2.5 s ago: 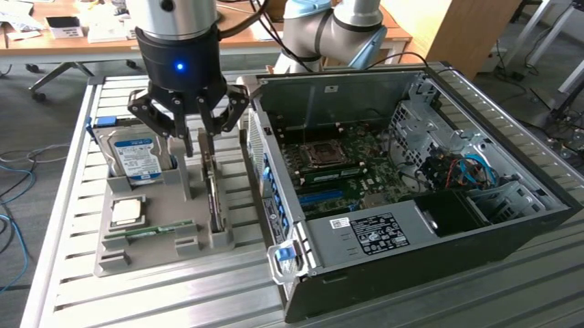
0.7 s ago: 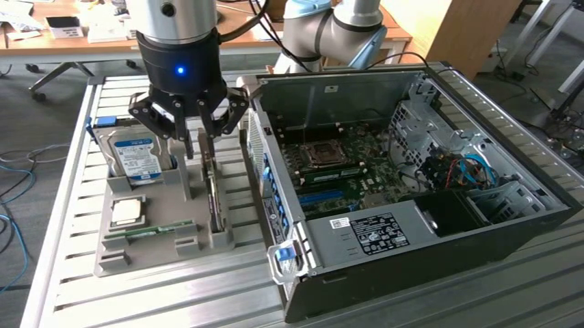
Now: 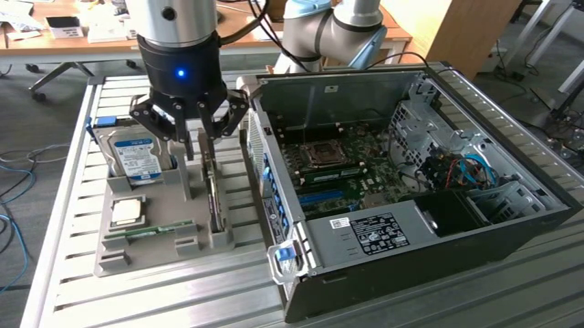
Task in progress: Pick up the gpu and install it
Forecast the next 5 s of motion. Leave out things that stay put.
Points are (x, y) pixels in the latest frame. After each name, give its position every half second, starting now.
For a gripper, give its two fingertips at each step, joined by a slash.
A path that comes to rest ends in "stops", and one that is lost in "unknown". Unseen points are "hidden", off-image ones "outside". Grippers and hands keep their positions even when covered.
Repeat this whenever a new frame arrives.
gripper: (211, 155)/(192, 156) (211, 158)/(192, 160) (212, 160)/(193, 162) (212, 160)/(193, 162) (212, 162)/(193, 164) (212, 163)/(194, 165) (212, 164)/(194, 166) stops

